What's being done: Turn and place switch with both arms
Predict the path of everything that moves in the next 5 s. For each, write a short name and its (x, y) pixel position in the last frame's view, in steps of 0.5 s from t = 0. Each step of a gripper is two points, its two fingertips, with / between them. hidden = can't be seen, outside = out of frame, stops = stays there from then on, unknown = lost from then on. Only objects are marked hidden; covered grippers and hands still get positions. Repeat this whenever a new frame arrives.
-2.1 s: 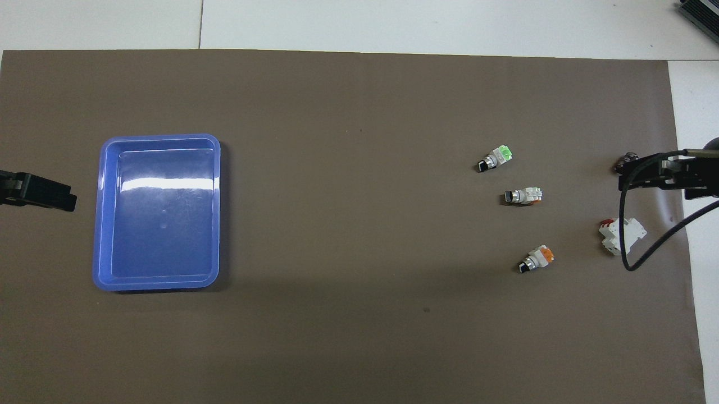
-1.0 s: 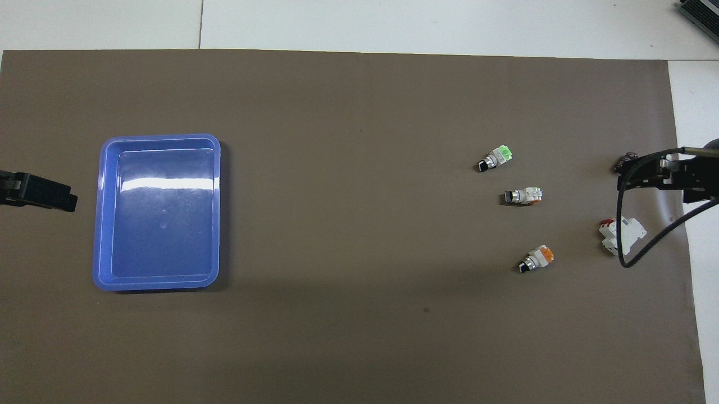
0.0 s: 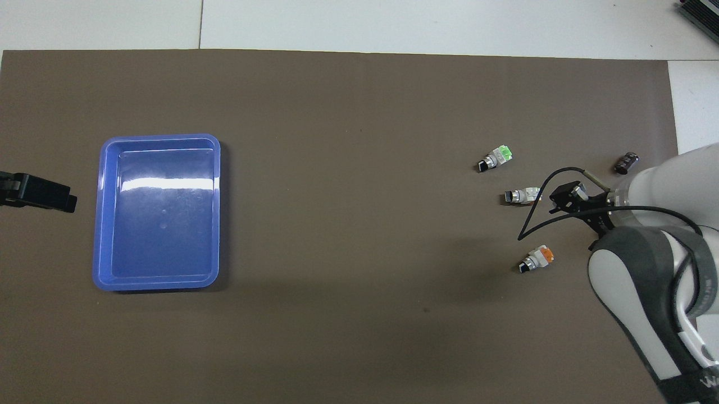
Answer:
white and orange rotary switch: (537, 259) (537, 259) (537, 259) (537, 260) (537, 261) (540, 269) (463, 267) (379, 252) (330, 230) (278, 219) (249, 218)
robot's left gripper: (67, 203)/(1, 196) (68, 204)/(2, 197) (68, 206)/(2, 200) (63, 205)/outside (63, 205)/outside (63, 205)/outside (63, 205)/outside (63, 205)/outside (78, 209)/(15, 204) (121, 214)/(75, 211) (104, 247)/(61, 237)
robot's right gripper: (591, 246)/(554, 212) (578, 264)/(550, 229) (554, 273)/(531, 238) (558, 286)/(535, 252) (549, 284)/(531, 256) (531, 283)/(521, 268) (466, 278)/(457, 260) (377, 263)/(372, 239) (311, 248)/(309, 219) (259, 227)/(261, 195) (239, 235)/(242, 204)

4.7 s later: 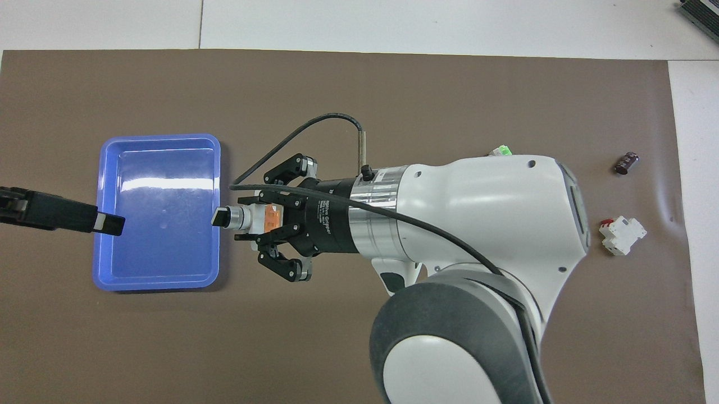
robot's left gripper: (119, 224)/(77, 219) (112, 252)/(68, 241) (164, 241)/(130, 226) (189, 234)/(170, 217) (177, 223)/(168, 210) (188, 211)/(179, 201) (218, 221)/(208, 210) (226, 226)/(217, 215) (223, 219)/(221, 216) (225, 218)/(222, 216) (228, 215)/(225, 217)

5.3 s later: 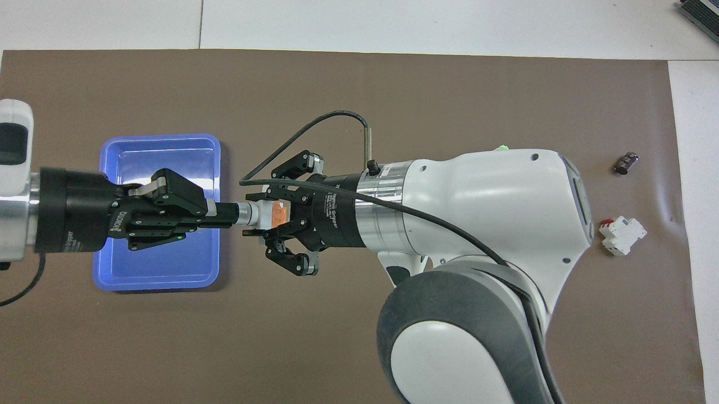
white and orange rotary switch: (257, 214) (262, 212) (268, 211) (268, 213) (268, 213) (269, 215) (272, 222) (259, 233) (224, 257) (200, 262) (180, 250)
robot's left gripper: (233, 213)/(230, 218) (242, 206)/(240, 212) (244, 209)/(243, 217) (244, 208)/(244, 216) (244, 208)/(244, 216) (250, 212)/(250, 220) (256, 215)/(256, 224) (239, 230)/(239, 237) (201, 252)/(200, 258) (178, 264)/(176, 268) (166, 243)/(162, 246)
robot's right gripper: (248, 232)/(251, 201) (256, 226)/(259, 196) (258, 231)/(260, 200) (258, 230)/(261, 200) (258, 231)/(260, 200) (256, 239)/(257, 205) (274, 282)/(267, 210) (332, 287)/(317, 214) (437, 250)/(408, 185) (604, 201)/(546, 181) (634, 195)/(573, 181)

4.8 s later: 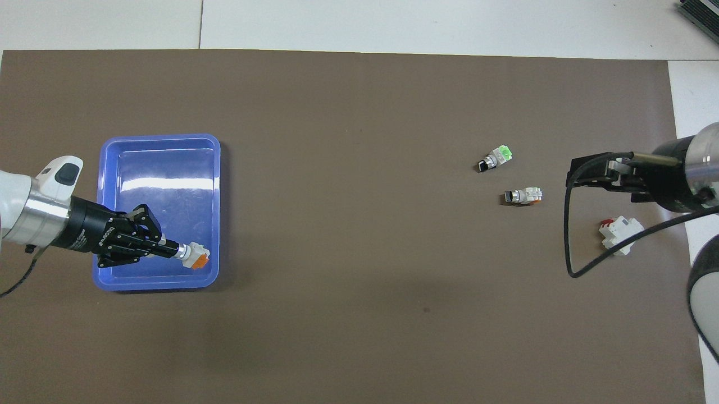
white and orange rotary switch: (192, 255) (168, 245) (170, 234) (182, 229) (186, 223) stops
robot's left gripper: (174, 249)/(171, 252) (152, 233)/(148, 235) (163, 217)/(160, 217) (172, 216)/(169, 216) (192, 223)/(173, 220) (186, 180)/(149, 175) (162, 164)/(116, 153) (85, 170)/(26, 158) (54, 178)/outside (51, 189)/outside (59, 203)/outside
robot's right gripper: (634, 195)/(573, 181) (641, 195)/(578, 182) (647, 197)/(585, 183) (683, 201)/(622, 184) (681, 206)/(620, 190) (683, 205)/(621, 190) (689, 200)/(626, 195) stops

